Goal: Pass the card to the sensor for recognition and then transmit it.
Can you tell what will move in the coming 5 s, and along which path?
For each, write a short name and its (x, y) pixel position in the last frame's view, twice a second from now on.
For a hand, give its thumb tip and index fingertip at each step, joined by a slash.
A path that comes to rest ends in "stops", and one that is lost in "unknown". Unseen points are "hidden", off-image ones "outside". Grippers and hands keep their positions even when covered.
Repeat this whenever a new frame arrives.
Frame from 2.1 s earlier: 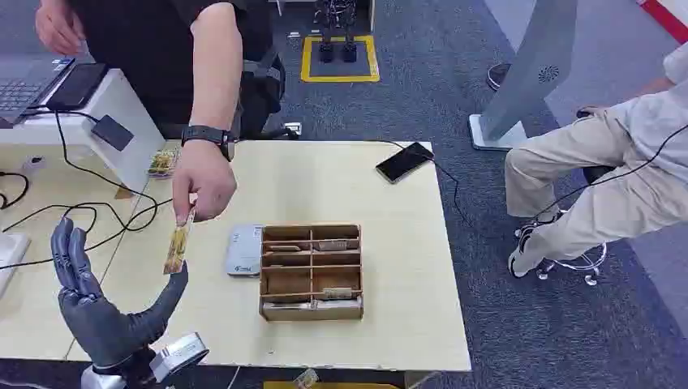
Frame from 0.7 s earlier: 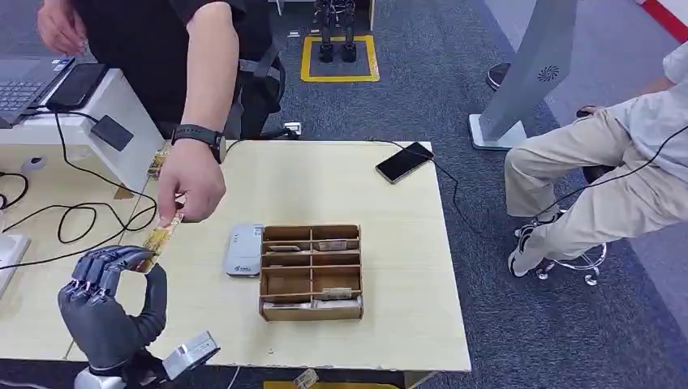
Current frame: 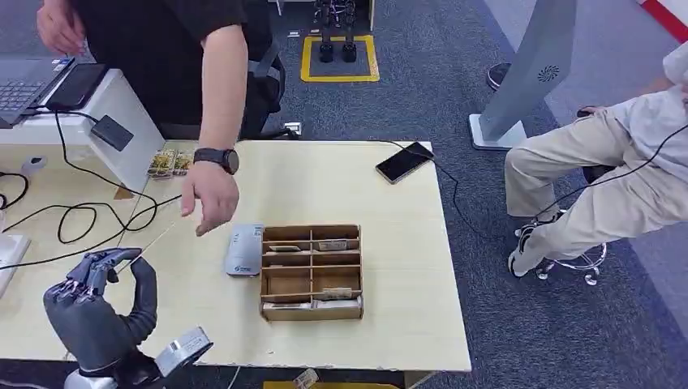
yellow printed card: (145, 249) (145, 250) (144, 251) (147, 250) (163, 242) (179, 235) (184, 231) (195, 231) (215, 237) (226, 245) (237, 253)
yellow printed card: (288, 305) (288, 305) (288, 304) (288, 303) (290, 296) (291, 289) stops
gray card reader: (245, 249) (240, 260) (235, 270) (231, 278) (231, 278) (231, 278) (231, 278) (232, 276) (235, 271) (240, 268) (245, 265)
wooden card organizer: (311, 272) (311, 271) (311, 271) (311, 270) (313, 264) (316, 259) stops
white handheld controller: hidden hidden hidden (654, 92) (634, 96) (614, 100) (599, 112) (590, 124) (585, 134) (582, 144) (579, 154)
left robot hand: (138, 260)/(140, 251) (140, 258)/(142, 250) (142, 255)/(145, 248) (148, 252)/(151, 245) (169, 247)/(172, 239) (189, 241)/(193, 233) (193, 236)/(196, 229) (197, 234)/(198, 228) (214, 240)/(213, 232) (226, 248)/(224, 240) (237, 257)/(234, 248)
human hand with watch on the right: (186, 214)/(199, 234) (220, 217)/(232, 233) (254, 219)/(266, 232) (278, 219)/(289, 229) (260, 208)/(274, 219) (242, 197)/(258, 209) (226, 233)/(240, 236) (222, 250)/(240, 252) (225, 246)/(245, 249) (230, 243)/(249, 246) (234, 240)/(254, 243)
human hand on the left: (83, 38)/(79, 54) (85, 33)/(82, 48) (87, 28)/(85, 42) (88, 23)/(86, 38) (83, 23)/(80, 37) (78, 22)/(74, 37) (73, 21)/(70, 38) (72, 23)/(69, 39) (72, 25)/(70, 42) (76, 26)/(73, 42) (79, 27)/(76, 42)
seated person's hand: (685, 88)/(683, 98) (673, 88)/(667, 98) (662, 89)/(650, 99) (649, 90)/(634, 99) (630, 93)/(617, 101) (611, 97)/(600, 103) (599, 108)/(587, 116) (590, 119)/(578, 127) (583, 130)/(572, 137) (580, 139)/(570, 147) (576, 149)/(568, 156)

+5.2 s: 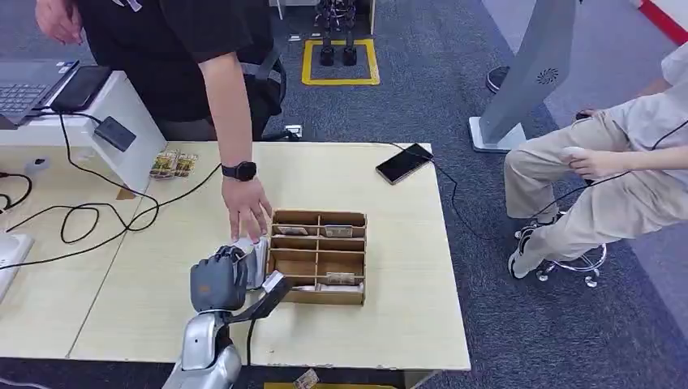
yellow printed card: (241, 257) (240, 262) (231, 261) (204, 237) (176, 213) (184, 184) (190, 161) stops
white handheld controller: (577, 158) (583, 148) (629, 100) (653, 80) (677, 59) hidden hidden (680, 65) (675, 70) (663, 86) (656, 93)
left robot hand: (242, 260)/(239, 251) (242, 265)/(239, 257) (228, 261)/(227, 254) (203, 243)/(194, 232) (177, 225)/(161, 211) (223, 250)/(183, 209) (267, 277)/(213, 207) (303, 303)/(266, 212) (315, 311)/(300, 231) (309, 303)/(318, 237) (297, 299)/(313, 239)
human hand with watch on the right: (235, 239)/(256, 242) (235, 239)/(256, 242) (237, 239)/(256, 242) (213, 219)/(225, 223) (190, 199)/(195, 204) (190, 171)/(198, 180) (189, 154)/(199, 164) (183, 173)/(197, 176) stops
human hand on the left: (81, 27)/(77, 42) (84, 28)/(81, 42) (82, 26)/(79, 41) (81, 25)/(78, 40) (80, 24)/(77, 39) (78, 24)/(75, 39) (74, 24)/(71, 38) (65, 22)/(63, 37) stops
seated person's hand: (575, 153)/(568, 160) (582, 144)/(572, 152) (628, 98)/(614, 101) (653, 78)/(639, 81) (677, 59)/(664, 61) (683, 66)/(673, 71) (686, 68)/(679, 75) (682, 57)/(672, 63) (673, 64)/(657, 71) (662, 76)/(646, 86) (654, 84)/(638, 94)

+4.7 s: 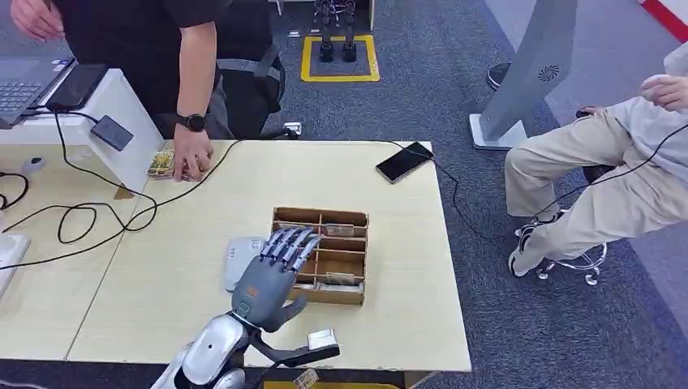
yellow printed card: (292, 285) (292, 285) (292, 285) (292, 285) (294, 289) (295, 293) (300, 298) (303, 302) (303, 302) (301, 299) (299, 296)
white handheld controller: (660, 88) (654, 96) (652, 92) (644, 98) (647, 93) (652, 85) hidden hidden hidden hidden (678, 70)
left robot hand: (304, 299)/(319, 237) (292, 300)/(308, 241) (289, 306)/(307, 250) (292, 294)/(303, 270) (295, 292)/(304, 276) (298, 294)/(306, 279) (290, 281)/(297, 269) (268, 258)/(261, 243) (211, 219)/(159, 180) (225, 226)/(164, 177) (257, 245)/(196, 189)
human hand with watch on the right: (177, 177)/(197, 178) (187, 177)/(202, 174) (186, 174)/(201, 173) (187, 174)/(201, 173) (187, 175)/(201, 173) (187, 175)/(202, 173) (189, 174)/(204, 172) (200, 178)/(215, 179) (234, 197)/(248, 206) (253, 246)/(267, 257) (269, 303)/(282, 313)
human hand on the left: (62, 23)/(60, 37) (61, 23)/(59, 37) (60, 23)/(58, 37) (61, 23)/(59, 37) (62, 23)/(60, 37) (62, 24)/(60, 38) (63, 24)/(61, 38) (66, 25)/(64, 38) (71, 25)/(69, 38) (84, 25)/(85, 39) (99, 26)/(103, 41)
seated person's hand: (659, 78)/(643, 88) (650, 88)/(635, 98) (651, 85)/(638, 95) (643, 91)/(630, 100) (647, 86)/(634, 94) (654, 79)/(640, 85) outside outside outside outside (683, 59)/(670, 60)

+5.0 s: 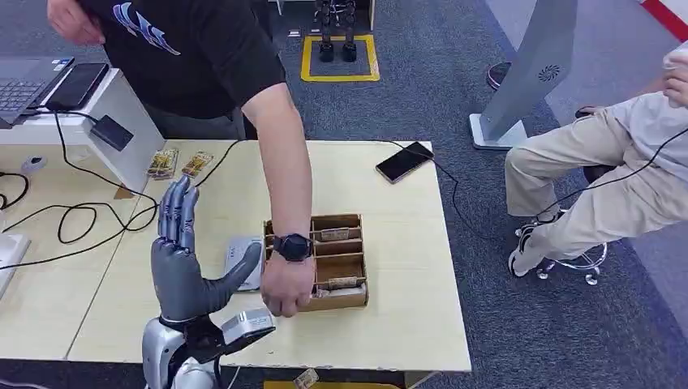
yellow printed card: (299, 296) (295, 297) (292, 291) (290, 285) (295, 280) (300, 283) (300, 283) (302, 281) (303, 282) (305, 283) (306, 287)
wooden card organizer: (315, 263) (315, 263) (314, 260) (313, 257) (318, 251) (324, 254) (324, 254) (327, 254) (328, 254) stops
white handheld controller: (678, 70) (677, 73) (673, 85) (660, 97) (643, 104) (631, 104) (622, 106) (619, 107) (618, 108) (617, 108) (635, 92)
left robot hand: (257, 245)/(196, 189) (279, 265)/(244, 207) (281, 268)/(247, 210) (287, 277)/(263, 220) (297, 300)/(294, 241) (298, 306)/(302, 248) (296, 299)/(300, 243) (299, 296)/(301, 240) (301, 297)/(305, 246) (300, 292)/(307, 267) (301, 291)/(309, 277)
human hand with watch on the right: (269, 303)/(282, 313) (257, 231)/(271, 229) (273, 213)/(283, 215) (277, 212)/(288, 211) (282, 208)/(292, 206) (288, 211)/(298, 207) (279, 204)/(290, 212) (284, 205)/(297, 210) stops
human hand on the left: (99, 26)/(103, 41) (92, 24)/(96, 39) (83, 4)/(84, 17) (70, 0)/(71, 10) (66, 1)/(67, 13) (62, 0)/(63, 12) (61, 0)/(62, 13) (65, 1)/(66, 14) stops
seated person's hand: (683, 59)/(670, 60) (681, 62)/(667, 66) (673, 78)/(657, 83) (658, 91)/(642, 96) (641, 100)/(626, 104) (630, 99)/(616, 103) (622, 101)/(609, 107) (619, 101)/(606, 107) (617, 101)/(604, 107) (615, 102)/(603, 107) (634, 88)/(621, 93)

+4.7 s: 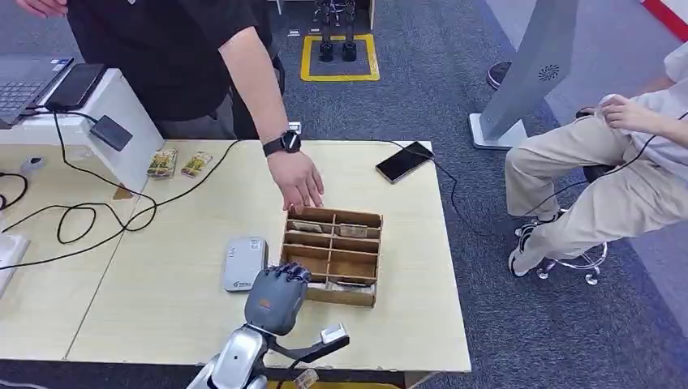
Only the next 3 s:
yellow printed card: (305, 284) (307, 289) (308, 293) (266, 245) (225, 198) (225, 186) (235, 183)
white handheld controller: (616, 109) (647, 82) (678, 55) (680, 43) (681, 30) (678, 25) (673, 22)
left robot hand: (300, 290)/(308, 275) (302, 292)/(310, 278) (304, 294)/(311, 282) (256, 244)/(266, 231) (207, 193)/(221, 181) (211, 182)/(219, 168) (228, 182)/(229, 165)
human hand with watch on the right: (287, 208)/(300, 213) (277, 207)/(296, 214) (268, 205)/(291, 215) (253, 206)/(277, 217) (237, 206)/(263, 219) (246, 194)/(258, 206) (260, 178)/(256, 190)
seated person's hand: (615, 102)/(602, 107) (647, 78)/(634, 84) (678, 55)/(665, 60) (681, 41)/(669, 44) (683, 27)/(672, 27) (680, 21)/(666, 26) (676, 17)/(657, 29)

